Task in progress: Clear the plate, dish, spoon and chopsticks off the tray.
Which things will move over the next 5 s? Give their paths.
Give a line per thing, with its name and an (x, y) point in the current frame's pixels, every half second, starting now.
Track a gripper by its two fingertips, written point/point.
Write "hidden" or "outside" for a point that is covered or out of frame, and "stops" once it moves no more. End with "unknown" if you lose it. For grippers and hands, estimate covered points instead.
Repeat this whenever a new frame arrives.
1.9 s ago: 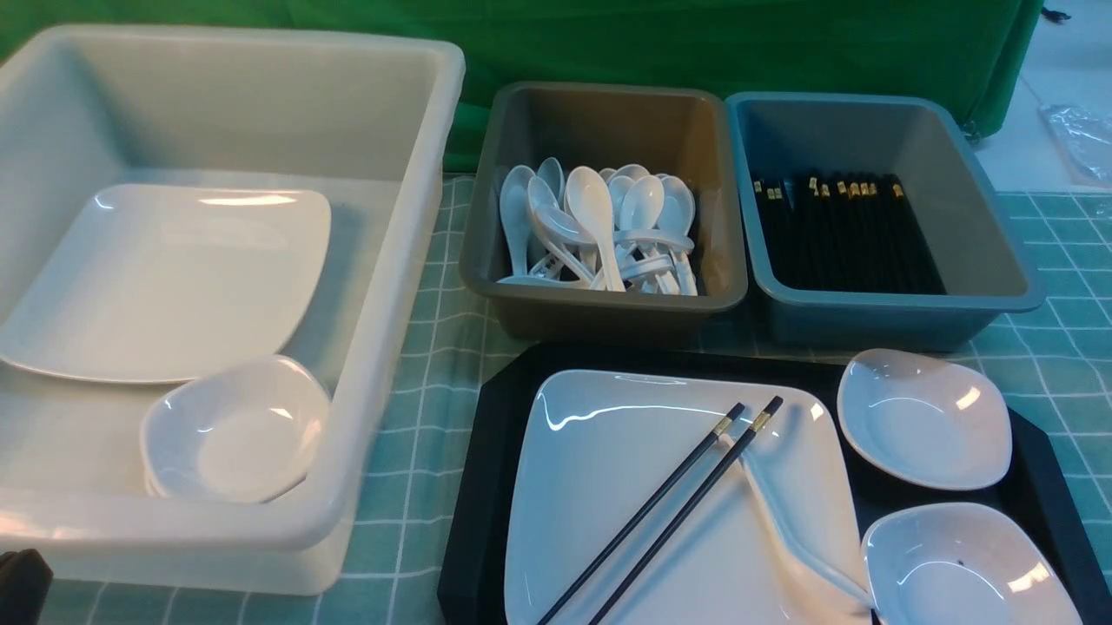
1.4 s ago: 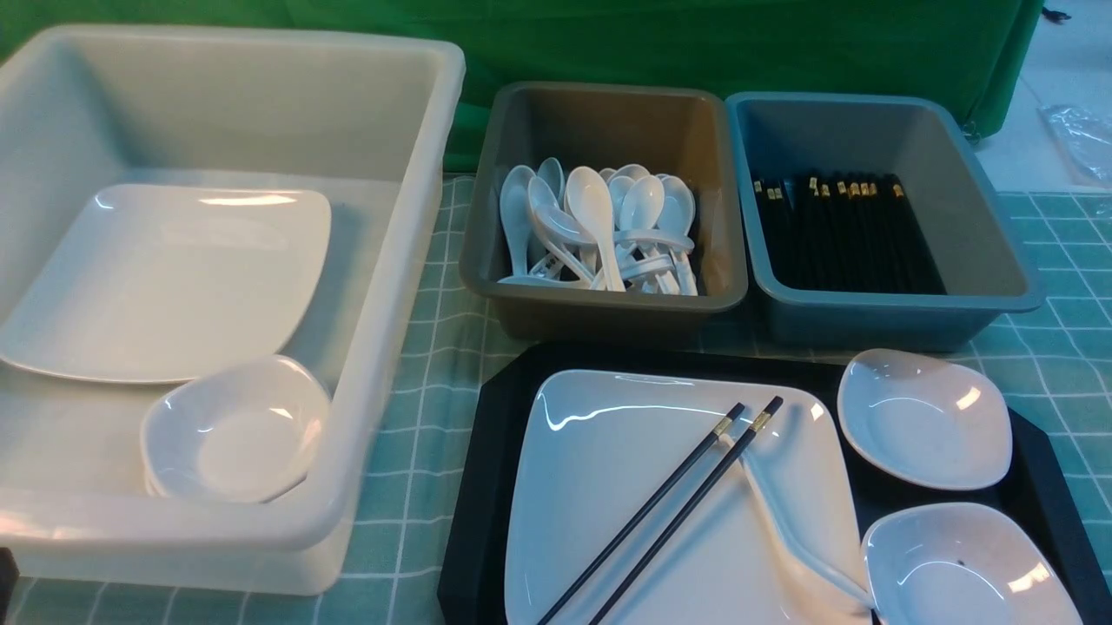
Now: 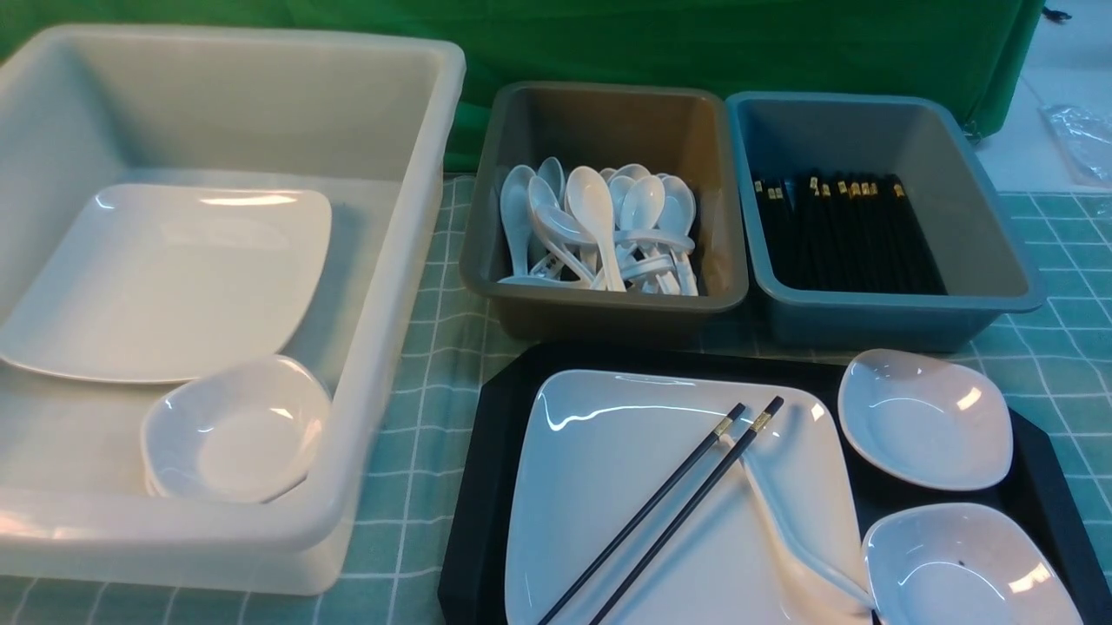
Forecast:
black chopstick: (634, 521) (634, 521) (634, 521) (634, 521) (634, 521) (635, 515) (636, 506) (654, 505) (699, 452) (795, 302) (852, 183)
black chopstick: (679, 517) (679, 517) (679, 517) (679, 517) (679, 517) (671, 511) (657, 501) (663, 503) (705, 452) (800, 302) (856, 183)
white soup spoon: (792, 528) (792, 528) (792, 528) (792, 528) (792, 528) (793, 530) (794, 534) (793, 510) (792, 496) stops
robot's left gripper: outside (218, 273)/(219, 273) (545, 491)/(545, 491) (609, 454)/(610, 455) (357, 373)/(358, 373) (325, 403)/(327, 403) (326, 401)/(328, 401) (327, 411)/(328, 412) (326, 412)/(327, 413) (326, 412)/(328, 412) (342, 414)/(344, 414)
robot's right gripper: outside outside outside (1095, 534)/(1108, 532) (726, 504)/(793, 496) (636, 518)/(718, 521) (631, 476)/(691, 483) (645, 477)/(665, 480) (654, 468)/(663, 469) (776, 251)/(785, 253) (873, 107)/(883, 110)

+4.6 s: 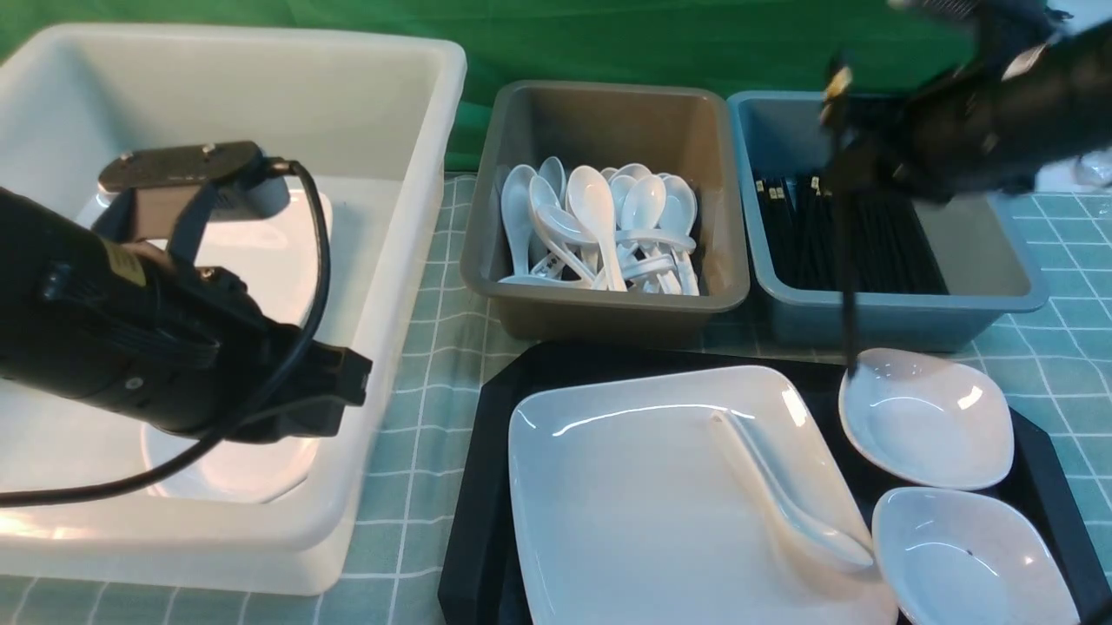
black chopstick: (843, 222) (855, 174) (837, 234) stops
black chopstick: (848, 222) (858, 174) (848, 234) stops
white soup spoon: (792, 496) (792, 496) (792, 496) (795, 497) (797, 498) (741, 476) (658, 290) (619, 191) stops
robot's left gripper: (326, 411)/(328, 412) (353, 419)/(354, 419) (596, 458)/(596, 458) (728, 410)/(773, 419) (735, 443)/(789, 448) (741, 453)/(745, 454) (691, 112)/(695, 112) (568, 111)/(604, 104) (512, 127)/(529, 127) (379, 162)/(381, 162) (269, 225)/(271, 225)
robot's right gripper: (829, 182)/(838, 185) (855, 132)/(876, 140) (1019, 105)/(1027, 105) outside outside outside outside outside outside outside outside

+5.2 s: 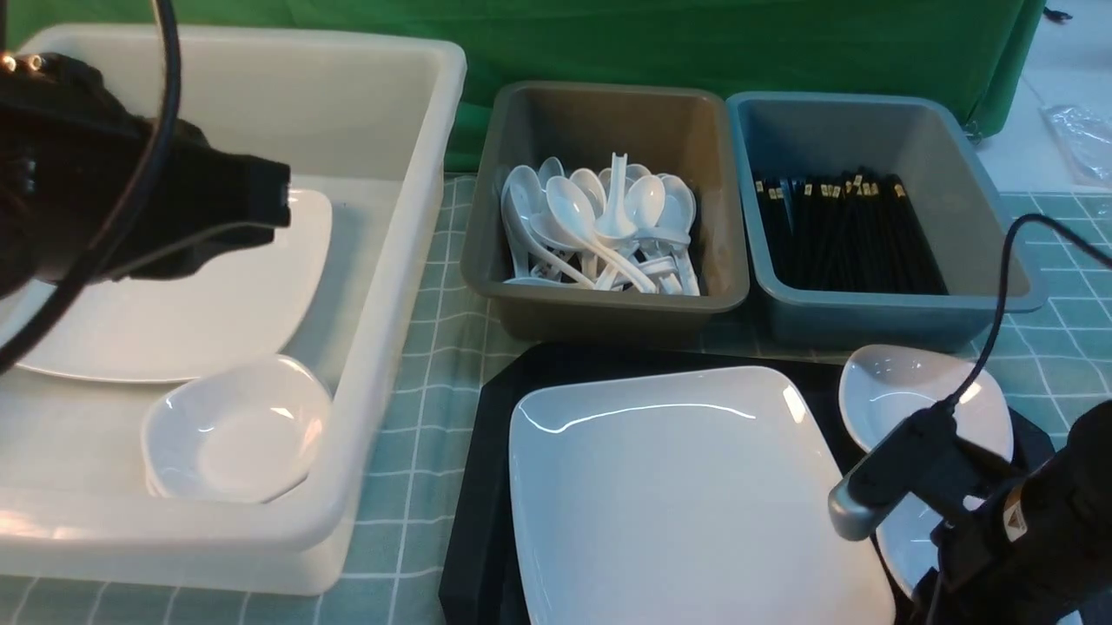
small white dish: (980, 557) (976, 351) (487, 222) (268, 265) (228, 422) (225, 433) stops
small white dish: (924, 413) (924, 413) (924, 413) (924, 413) (924, 413) (924, 413) (924, 413) (924, 413) (937, 425) (642, 306) (347, 187)
robot's left gripper: (251, 213)/(252, 213) (178, 244)/(181, 244) (0, 245)/(3, 245) outside outside outside (138, 285)/(140, 284) (135, 287)/(137, 287) (134, 287)/(136, 287) (134, 287)/(136, 286) (17, 246)/(19, 245)
robot's right gripper: outside/(944, 614) (962, 371)/(970, 365) (425, 161)/(432, 152) (181, 348)/(188, 338) (189, 440)/(210, 410) (273, 358)/(308, 305) (886, 196)/(890, 194) (879, 488)/(931, 447) (865, 480)/(887, 460) (831, 322)/(839, 317) (305, 198)/(315, 189)

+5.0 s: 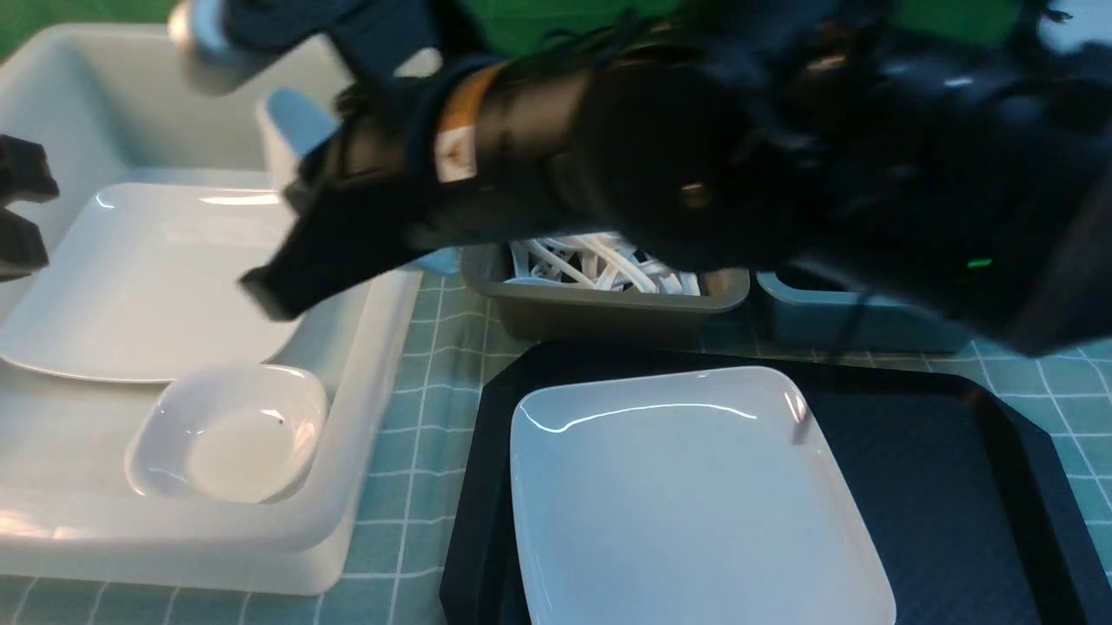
large white square plate: (693, 524) (693, 524) (693, 524) (693, 524) (693, 524) (693, 524) (701, 528) (758, 545) (846, 559) stops
small white dish: (347, 187) (297, 285) (246, 383) (217, 426) (228, 424) stops
robot's left gripper: (17, 246)/(19, 245) outside outside outside (141, 223)/(143, 223) (493, 404)/(495, 405) (557, 480)/(559, 481) (561, 472)/(562, 473) (607, 495)/(611, 496) (623, 463)/(693, 486) (641, 500)/(699, 513)
robot's right gripper: (305, 198)/(315, 189) (175, 356)/(183, 348) (163, 417)/(185, 393) (190, 366)/(252, 306) (906, 145)/(910, 143) (916, 586)/(967, 582) (861, 614)/(896, 613) (1039, 609)/(1059, 610) outside (1069, 615)/outside (1073, 593)/outside

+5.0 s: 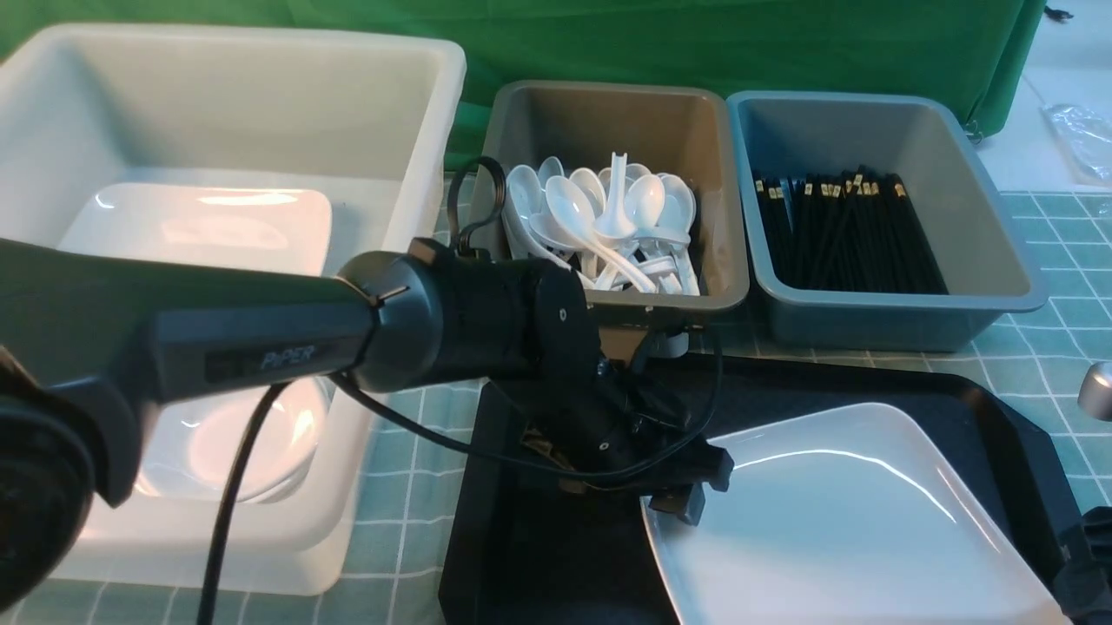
large white square plate: (853, 561) (849, 547) (803, 505) (788, 421) (438, 164) (299, 152) (212, 201) (165, 239) (177, 261) (182, 269) (182, 269)
robot's left gripper: (641, 500)/(699, 513) (673, 502)/(692, 504) (660, 375)/(662, 375) (667, 259)/(671, 259) (308, 10)/(312, 9) outside outside outside outside/(15, 298) (40, 199)/(55, 194) (298, 93)/(298, 93)
robot's right gripper: (1073, 593)/outside (1072, 590)/outside outside outside outside outside outside outside outside outside outside

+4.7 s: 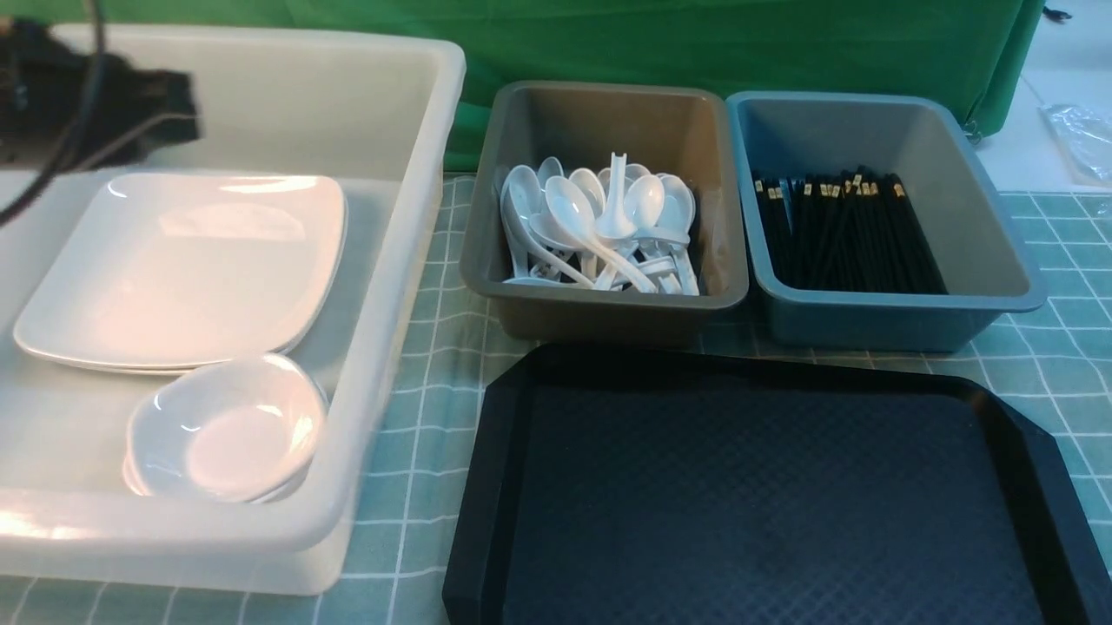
robot's left gripper: (181, 122)/(182, 122) (219, 238)/(219, 238) (158, 541)/(159, 542) (134, 504)/(135, 505) (116, 504)/(118, 506) outside (30, 571)/(33, 571) stops

